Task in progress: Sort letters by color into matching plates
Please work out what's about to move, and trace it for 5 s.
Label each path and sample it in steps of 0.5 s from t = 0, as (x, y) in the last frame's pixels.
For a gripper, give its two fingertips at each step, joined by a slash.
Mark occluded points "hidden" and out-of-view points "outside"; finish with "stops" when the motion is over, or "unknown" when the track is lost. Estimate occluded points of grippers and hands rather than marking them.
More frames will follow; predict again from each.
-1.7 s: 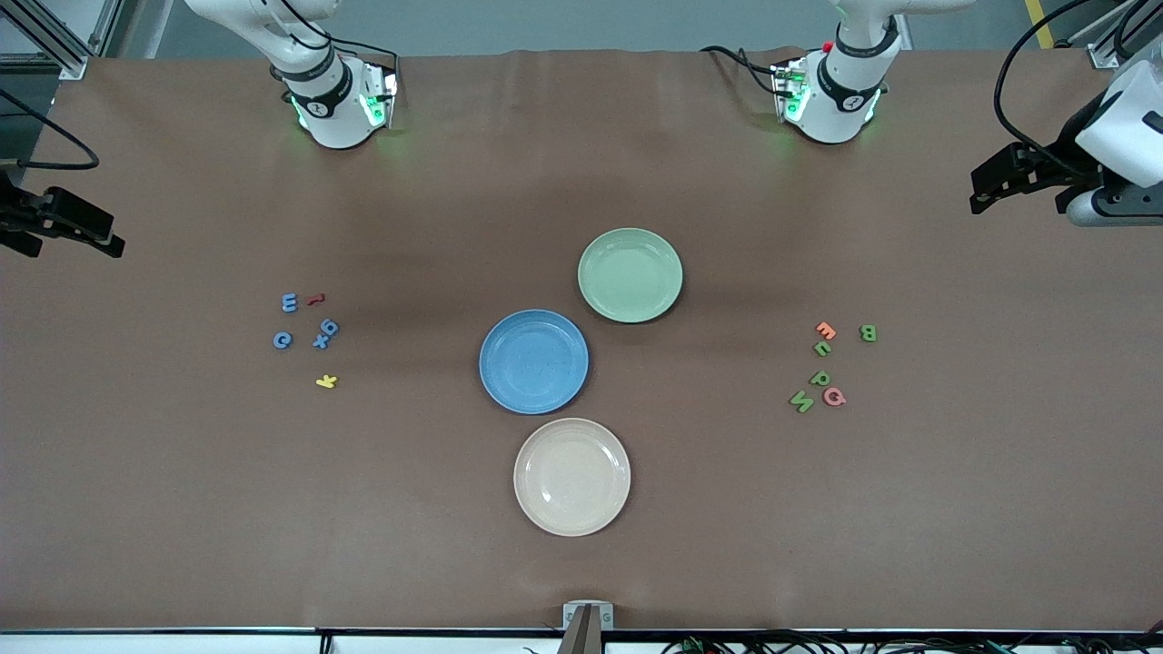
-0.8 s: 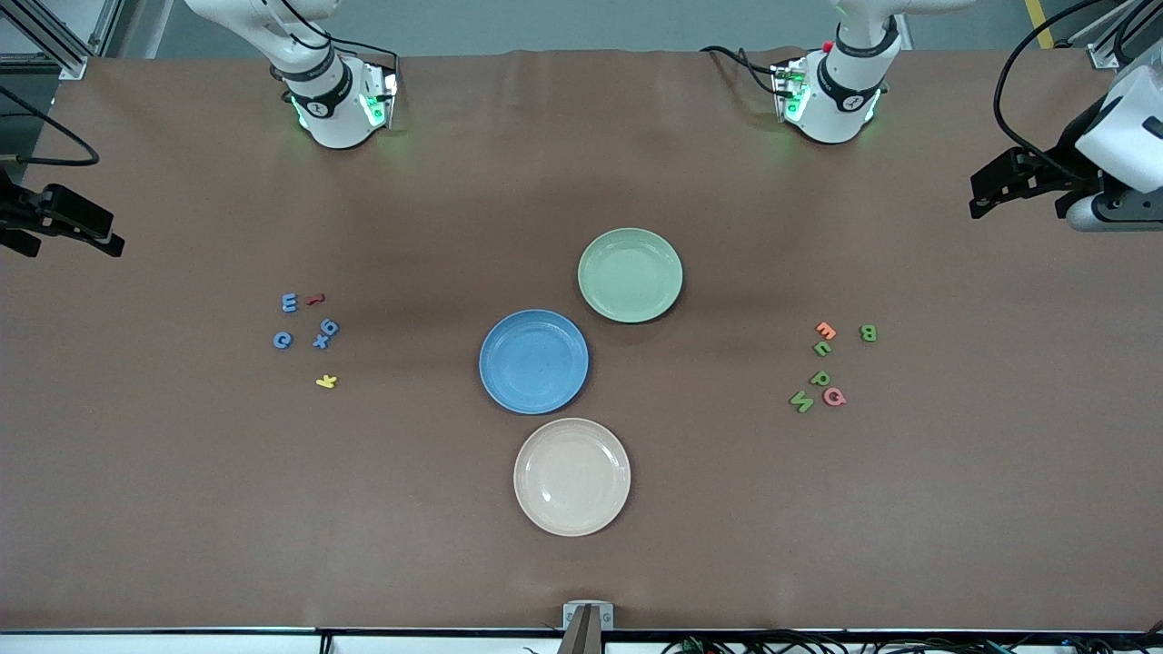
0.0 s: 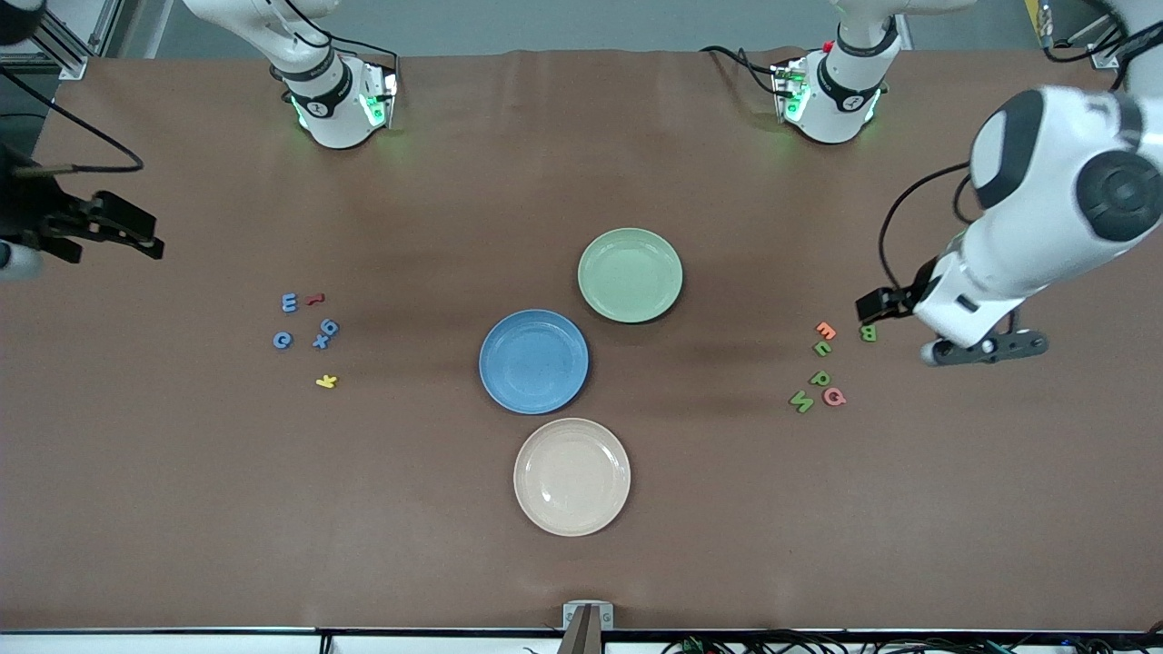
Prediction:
robot's left gripper: (868, 318)/(930, 312) (826, 371)/(874, 353) (803, 403)/(838, 379) (801, 414)/(825, 394) (799, 416)/(821, 399) (798, 416)/(818, 400) (793, 414)/(810, 400) (795, 414)/(808, 403) (776, 398)/(791, 388) (692, 341)/(708, 333) (639, 288)/(655, 280)
robot's right gripper: (84, 257)/(160, 253) (190, 315)/(250, 312) (249, 334)/(299, 333) (278, 340)/(318, 343) (292, 343)/(326, 347) (299, 343)/(330, 347) (305, 342)/(332, 346) (312, 343)/(326, 345) (310, 348)/(323, 350) (320, 352)/(334, 354) (436, 328)/(449, 333)

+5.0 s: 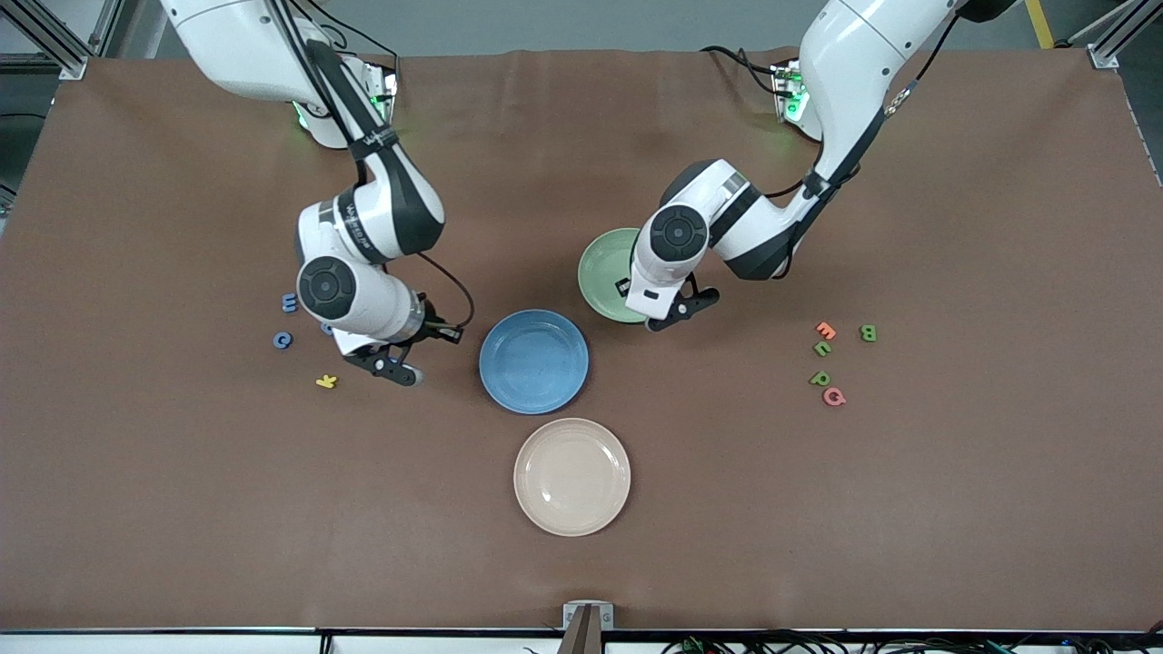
robot's left gripper: (639, 287)/(655, 279) (632, 287)/(656, 271) (708, 361)/(747, 331) (797, 397)/(837, 370) (812, 407)/(846, 384) (806, 396)/(837, 375) (806, 393)/(833, 375) (808, 388)/(826, 376) (795, 387)/(812, 378) (739, 353)/(759, 345) (653, 291)/(672, 284)
robot's right gripper: (439, 328)/(452, 332) (515, 319)/(527, 325) (541, 323)/(552, 330) (537, 324)/(552, 334) (466, 306)/(508, 331) (347, 308)/(397, 315) (318, 327)/(364, 324) (289, 332)/(333, 334) (301, 328)/(339, 336) (315, 326)/(343, 334) (320, 326)/(341, 332)

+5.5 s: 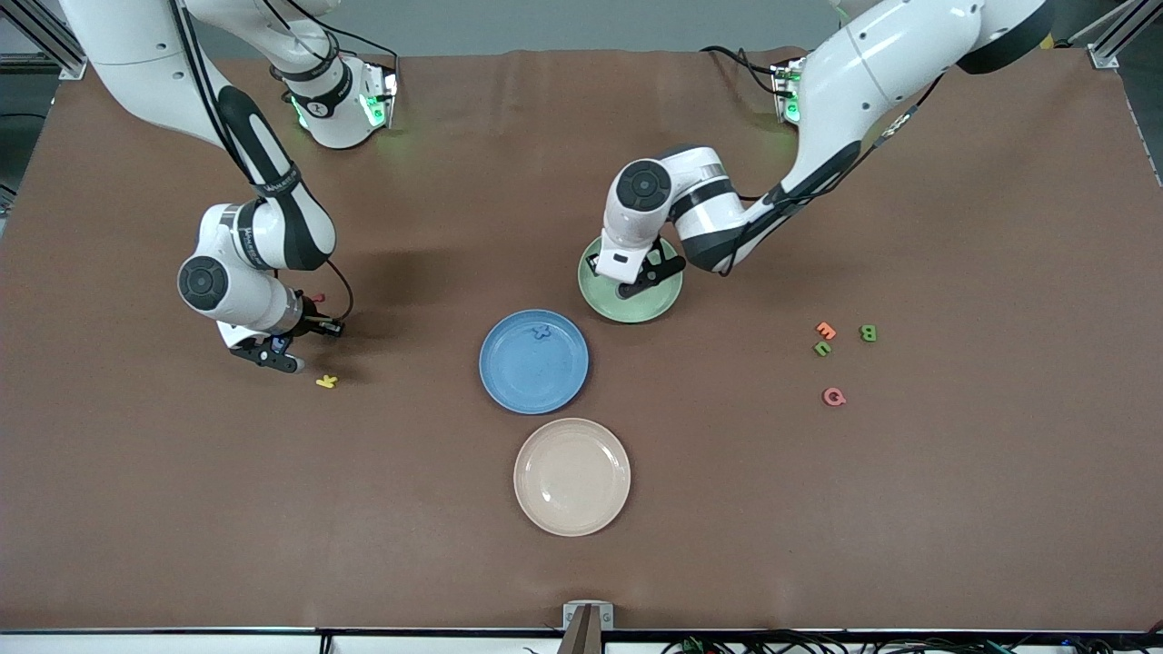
robot's left gripper: (609, 268)/(626, 260) (604, 296)/(639, 274) (715, 358)/(755, 330) (789, 366)/(831, 345) (809, 363)/(841, 350) (807, 358)/(832, 349) (811, 357)/(836, 349) (816, 358)/(840, 350) (815, 359)/(836, 351) stops
robot's right gripper: (323, 326)/(339, 331) (335, 323)/(352, 328) (396, 324)/(413, 332) (499, 331)/(514, 340) (540, 343)/(555, 353) (549, 347)/(568, 361) (485, 312)/(529, 340) (316, 303)/(368, 319) (223, 338)/(275, 339) (228, 344)/(276, 344) (241, 345)/(278, 346)

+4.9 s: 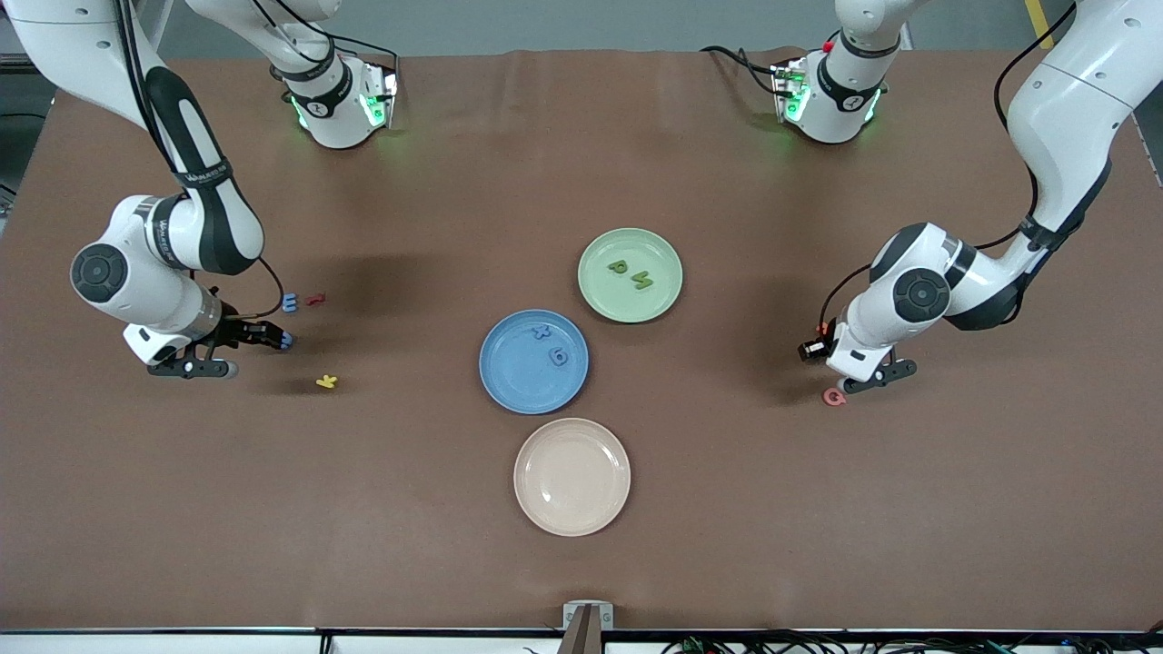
blue letter G: (282, 340) hidden hidden hidden hidden hidden hidden hidden hidden hidden (518, 354)
robot's left gripper: (813, 355)/(829, 349) (810, 353)/(825, 348) (786, 356)/(799, 354) (751, 345)/(765, 343) (679, 311)/(692, 307) (647, 287)/(659, 283) (628, 270)/(640, 266) (631, 296)/(671, 279) (700, 343)/(745, 327) (781, 363)/(828, 351) (840, 362)/(885, 357)
robot's right gripper: (237, 344)/(277, 345) (253, 347)/(287, 347) (261, 345)/(294, 345) (270, 341)/(295, 341) (274, 341)/(291, 341) (297, 333)/(315, 335) (403, 326)/(421, 330) (502, 341)/(518, 347) (511, 346)/(527, 354) (482, 327)/(525, 348) (365, 291)/(418, 309)

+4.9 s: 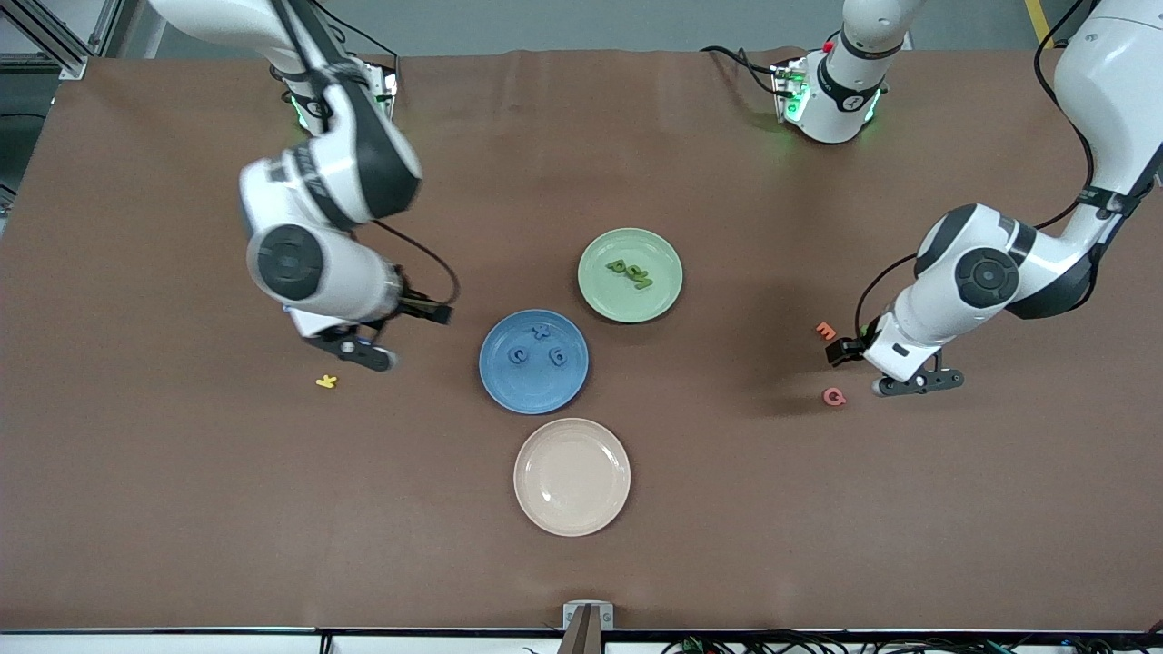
robot's left gripper: (836, 363)/(882, 357) (850, 351)/(887, 348) (858, 337)/(891, 334) (859, 335)/(890, 332) (857, 334)/(883, 331) (859, 334)/(879, 332) (866, 340)/(879, 339) (844, 356)/(858, 356) (793, 348)/(808, 347) (714, 321)/(728, 318) (648, 276)/(661, 272)
robot's right gripper: (384, 292)/(436, 311) (251, 293)/(305, 297) (220, 312)/(269, 301) (238, 308)/(280, 297) (252, 304)/(283, 296) (263, 307)/(290, 300) (268, 308)/(293, 301) (274, 308)/(298, 302) (280, 307)/(292, 304) (284, 309)/(296, 306) (302, 324)/(316, 321)

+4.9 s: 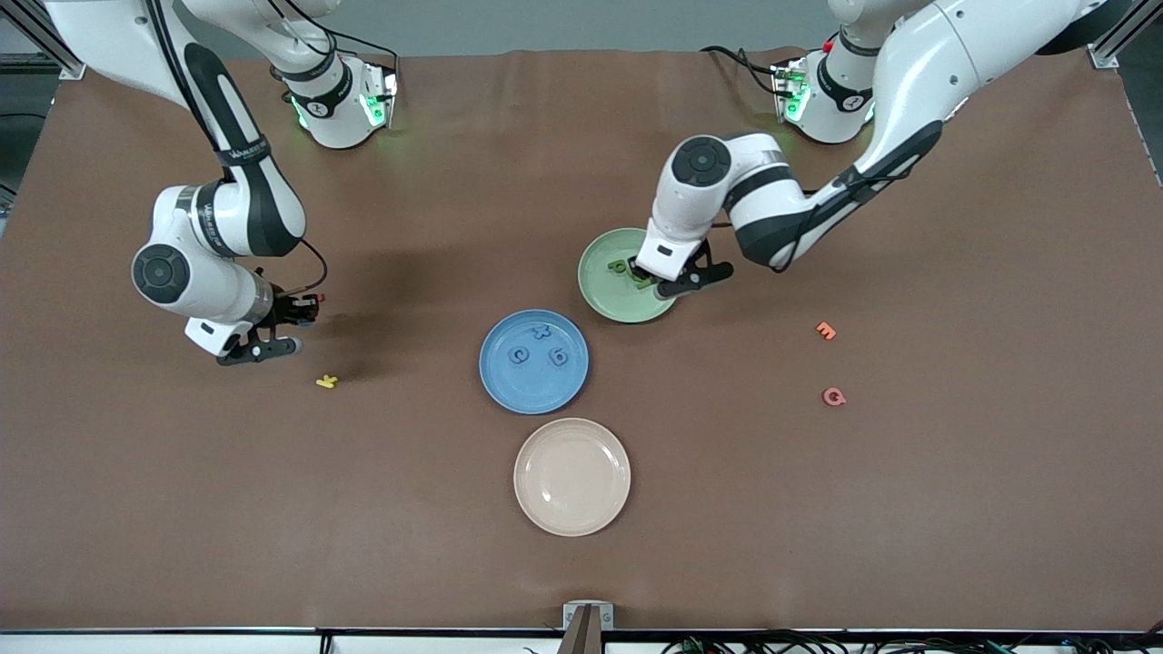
robot's left gripper: (652, 280)/(665, 275) (645, 274)/(671, 265) (649, 307)/(692, 288) (708, 370)/(758, 351) (776, 415)/(831, 400) (839, 417)/(898, 404) (917, 336)/(982, 324) (974, 277)/(1046, 263) (971, 228)/(1045, 217) stops
robot's right gripper: (298, 321)/(312, 318) (405, 340)/(419, 340) (491, 359)/(504, 361) (517, 367)/(530, 370) (524, 370)/(540, 373) (501, 360)/(549, 369) (433, 270)/(491, 280) (340, 220)/(401, 231) (239, 232)/(301, 236) (157, 247)/(219, 247) (116, 248)/(183, 248)

